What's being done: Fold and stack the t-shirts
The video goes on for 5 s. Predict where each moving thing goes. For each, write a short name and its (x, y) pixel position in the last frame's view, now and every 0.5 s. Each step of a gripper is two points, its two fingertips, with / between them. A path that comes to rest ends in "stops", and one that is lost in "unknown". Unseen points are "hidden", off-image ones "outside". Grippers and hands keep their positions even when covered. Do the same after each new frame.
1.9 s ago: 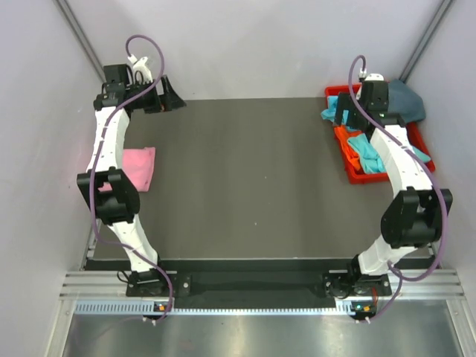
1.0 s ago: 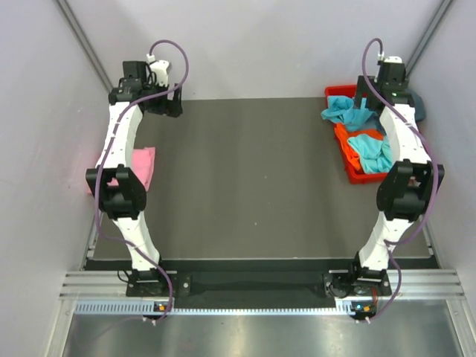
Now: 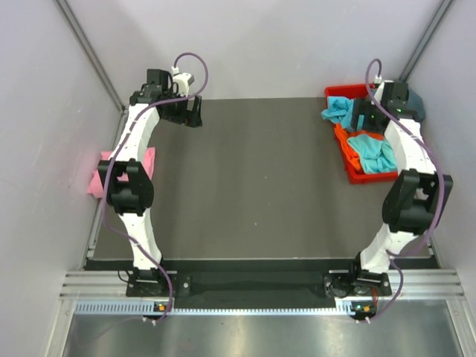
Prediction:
turquoise t-shirt: (383, 153) (383, 153) (381, 149) (369, 125) (349, 111) (296, 141) (262, 167) (274, 181) (280, 185) stops
robot's left gripper: (181, 119)/(202, 124) (189, 120)/(209, 126) (189, 120)/(209, 126) (190, 120)/(211, 126) (172, 125)/(197, 128) (158, 128)/(183, 128) (162, 127)/(186, 128) (176, 144)/(197, 144) (167, 145)/(189, 143) (152, 144)/(174, 140) (152, 144)/(175, 139)
robot's right gripper: (352, 128)/(378, 130) (349, 146)/(367, 150) (360, 140)/(361, 140) (369, 126)/(369, 126) (328, 67)/(328, 67) (296, 70)/(296, 70) (286, 134)/(286, 134) (304, 183)/(314, 173) (269, 145)/(279, 134) (240, 175)/(246, 163) (244, 180)/(249, 170)

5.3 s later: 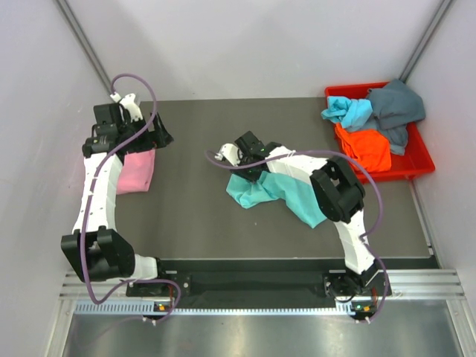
turquoise t-shirt: (281, 186) (271, 169) (248, 124) (257, 156) (263, 181) (263, 181) (263, 181) (260, 177) (254, 154) (255, 142) (261, 149)
robot's left gripper: (150, 144)/(172, 139) (153, 145)/(174, 140) (155, 144)/(175, 138) (160, 146)/(178, 139) (159, 146)/(178, 140) (157, 147)/(177, 141) (157, 147)/(176, 140) (156, 149)/(175, 142) (158, 150)/(176, 142) (159, 148)/(177, 140) (162, 149)/(178, 141)
robot's right gripper: (248, 180)/(250, 175) (252, 166)/(252, 166) (252, 73)/(252, 73) (269, 140)/(270, 138) (255, 128)/(264, 121) (254, 162)/(262, 156) (257, 157)/(263, 151) (260, 150)/(260, 150) (248, 83)/(248, 83) (292, 80)/(292, 80) (318, 127)/(318, 127)

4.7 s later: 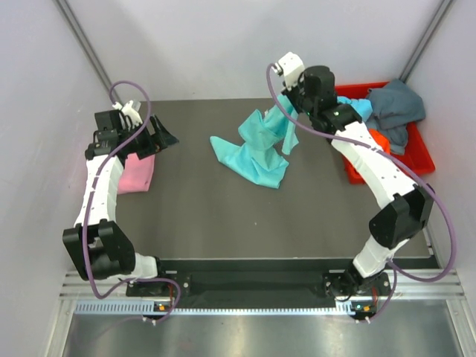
turquoise t-shirt: (258, 147) (263, 152) (268, 157) (273, 161) stops
robot's left gripper: (161, 149)/(178, 141) (162, 149)/(178, 141) (162, 150)/(179, 141) (160, 149)/(177, 141) (155, 152)/(174, 147) (155, 155)/(174, 150) (156, 155)/(175, 149) (162, 154)/(180, 148) (166, 153)/(183, 147) stops
robot's right gripper: (298, 93)/(298, 93) (339, 145)/(339, 145) (300, 183)/(300, 183) (282, 122)/(293, 118) (283, 135)/(291, 135) (280, 141)/(288, 142) (281, 141)/(281, 141) (274, 123)/(274, 123) (245, 154)/(252, 152) (254, 145)/(258, 141) (239, 176)/(241, 172)

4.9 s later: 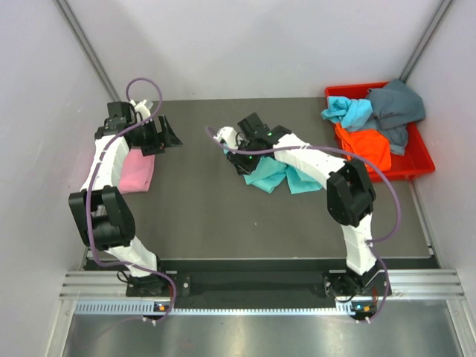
robot's right gripper: (239, 173)/(241, 169) (246, 185)/(248, 181) (246, 188)/(247, 184) (250, 179)/(251, 178) (247, 163)/(247, 163) (244, 148)/(249, 138) (241, 183)/(245, 174) (250, 189)/(254, 180) (253, 181)/(253, 181) (245, 165)/(245, 165) (245, 166)/(246, 164)

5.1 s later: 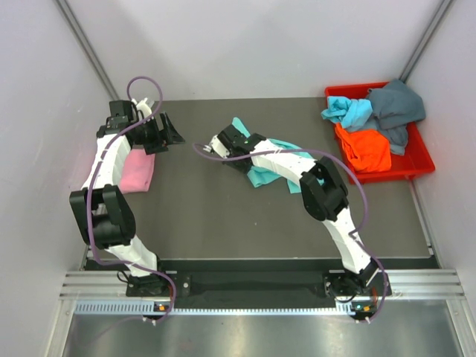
turquoise t-shirt: (277, 159) (276, 158) (276, 158) (274, 158) (274, 142) (280, 130) (293, 113) (285, 130) (233, 142) (226, 156) (249, 175)
robot's left gripper: (169, 148)/(185, 141) (169, 148)/(185, 141) (169, 148)/(185, 140) (172, 150)/(188, 142) (196, 138)/(212, 134) (214, 142)/(230, 141) (215, 144)/(232, 143) (231, 151)/(249, 161) (180, 145)/(203, 153) (187, 149)/(209, 155) (194, 161)/(213, 166)
robot's right gripper: (244, 169)/(246, 165) (241, 163)/(243, 159) (240, 161)/(240, 161) (245, 129)/(245, 129) (287, 52)/(287, 52) (306, 24)/(306, 24) outside (271, 12)/(271, 12) (208, 34)/(208, 34) (311, 49)/(311, 49) (307, 108)/(307, 108)

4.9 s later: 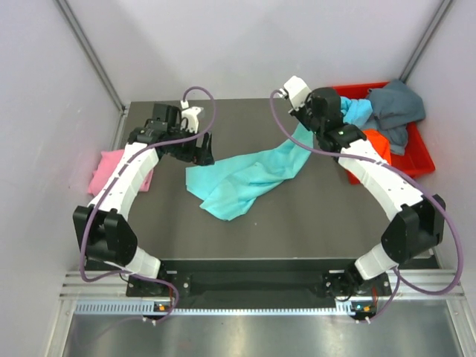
turquoise t-shirt: (249, 176) (249, 173) (249, 173) (245, 170) (240, 130) (256, 157) (254, 169) (253, 174) (253, 174) (254, 174) (250, 168)
robot's left gripper: (194, 156)/(214, 162) (193, 194)/(212, 195) (193, 190)/(206, 191) (194, 170)/(194, 170) (168, 135)/(168, 135) (167, 140)/(167, 140) (187, 134)/(201, 137) (180, 167)/(195, 166) (188, 184)/(201, 181) (195, 181)/(195, 181) (186, 151)/(186, 151)
robot's right gripper: (308, 108)/(308, 108) (303, 101)/(303, 101) (301, 103)/(301, 103) (303, 103)/(303, 103) (338, 81)/(338, 81) (350, 86)/(350, 86) (307, 116)/(307, 116) (307, 114)/(307, 114) (307, 114)/(307, 114) (306, 115)/(306, 115) (319, 105)/(319, 105)

